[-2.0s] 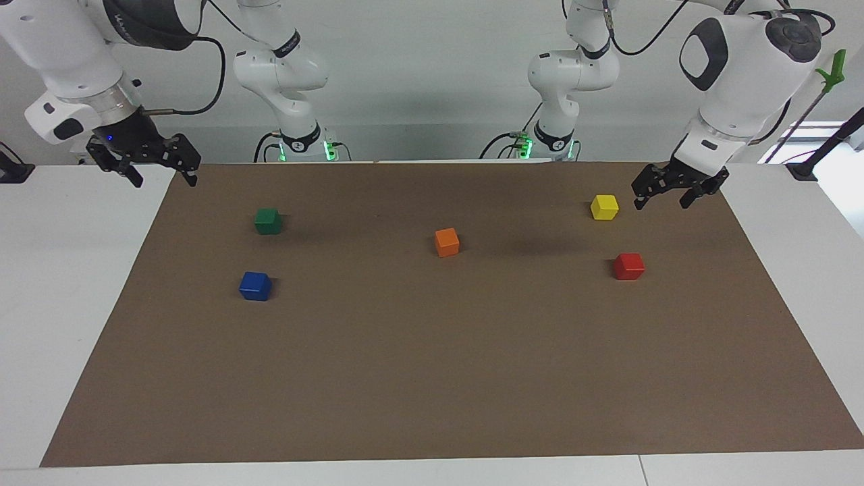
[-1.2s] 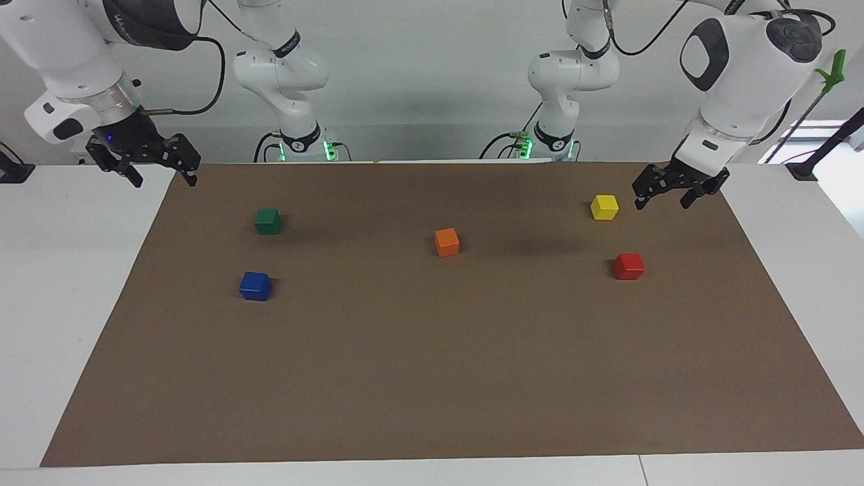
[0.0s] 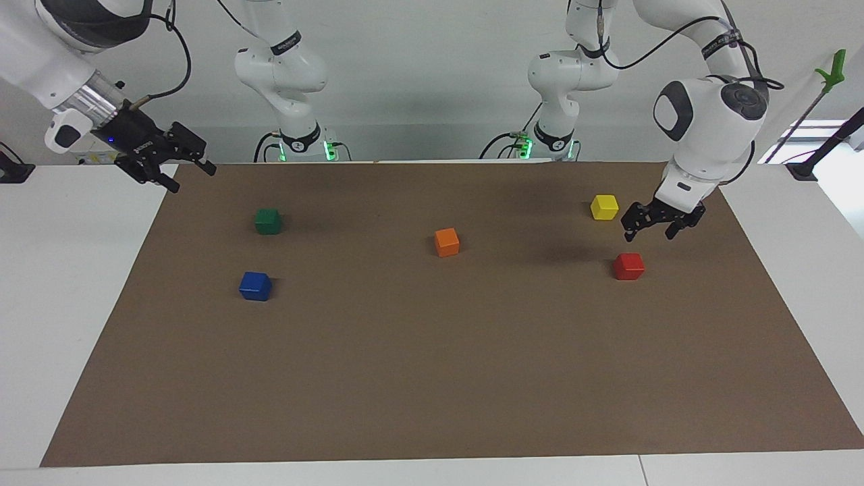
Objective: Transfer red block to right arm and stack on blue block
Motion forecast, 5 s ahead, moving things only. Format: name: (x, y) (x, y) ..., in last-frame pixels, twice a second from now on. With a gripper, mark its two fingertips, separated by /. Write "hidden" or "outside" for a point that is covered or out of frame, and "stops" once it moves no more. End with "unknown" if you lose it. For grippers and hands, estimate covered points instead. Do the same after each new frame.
red block: (629, 266) (629, 266) (629, 266) (629, 266) (629, 265) (630, 263) (611, 256) (563, 233) (529, 199) (515, 179) (503, 167)
robot's left gripper: (630, 239)/(668, 236) (626, 251)/(663, 250) (618, 262)/(653, 261) (614, 264)/(648, 263) (616, 267)/(643, 266) (629, 263)/(649, 261) (608, 261)/(620, 250) (561, 239)/(568, 224) (530, 206)/(536, 190) (513, 184)/(517, 167) (506, 175)/(509, 159)
robot's right gripper: (178, 188)/(213, 173) (205, 198)/(225, 172) (241, 205)/(245, 173) (277, 200)/(268, 165) (314, 194)/(296, 161) (361, 196)/(334, 167) (415, 187)/(384, 162) (430, 202)/(407, 175) (438, 208)/(417, 180) (454, 205)/(435, 175) (471, 200)/(451, 167)

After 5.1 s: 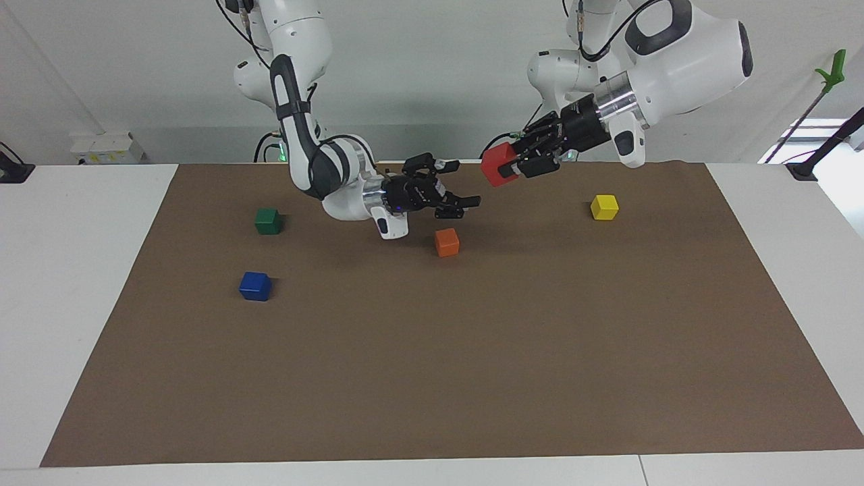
red block: (499, 165) (489, 167) (487, 167) (485, 167) (485, 167) (480, 169) (466, 164) (451, 159) (428, 146) (404, 141) (364, 158)
robot's left gripper: (502, 173)/(505, 156) (492, 176)/(493, 158) (490, 176)/(491, 158) (488, 175)/(489, 157) (488, 176)/(489, 157) (495, 182)/(497, 151) (496, 183)/(497, 151) (498, 187)/(501, 156) (513, 204)/(517, 173) (554, 216)/(561, 187) (598, 220)/(616, 198)
robot's right gripper: (479, 198)/(459, 165) (496, 191)/(477, 157) (499, 179)/(480, 143) (501, 178)/(487, 151) (501, 177)/(490, 155) (497, 179)/(486, 157) (484, 182)/(475, 160) (465, 173)/(461, 151) (436, 157)/(439, 135) (410, 155)/(421, 137) (364, 170)/(382, 155)

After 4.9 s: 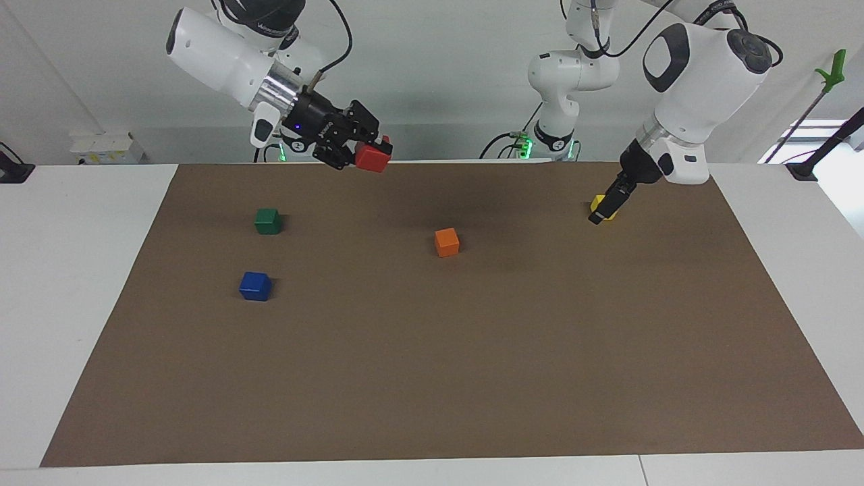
red block: (373, 155) (319, 173) (273, 189) (259, 216) (250, 244) (242, 271) (247, 276) stops
robot's left gripper: (594, 221)/(610, 197) (613, 217)/(643, 203) (625, 209)/(663, 202) (633, 201)/(673, 194) (633, 201)/(674, 194) (639, 202)/(679, 194) (637, 202)/(678, 194) (635, 197)/(676, 190) (638, 196)/(681, 191) stops
robot's right gripper: (373, 167)/(390, 152) (315, 184)/(338, 174) (260, 201)/(289, 197) (229, 223)/(259, 223) (232, 261)/(259, 264) (230, 276)/(255, 282) (238, 281)/(261, 286) (234, 282)/(258, 287) (233, 282)/(256, 288) (233, 281)/(257, 288) (226, 277)/(263, 287)

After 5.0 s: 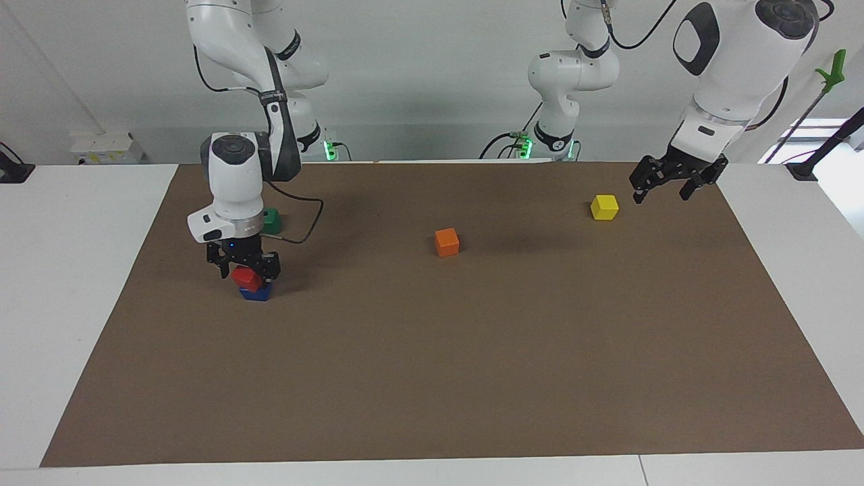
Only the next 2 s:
robot's right gripper: (226, 277)/(263, 287) (215, 269)/(254, 280) (192, 229)/(237, 238) (167, 185)/(217, 189) (165, 173)/(213, 172)

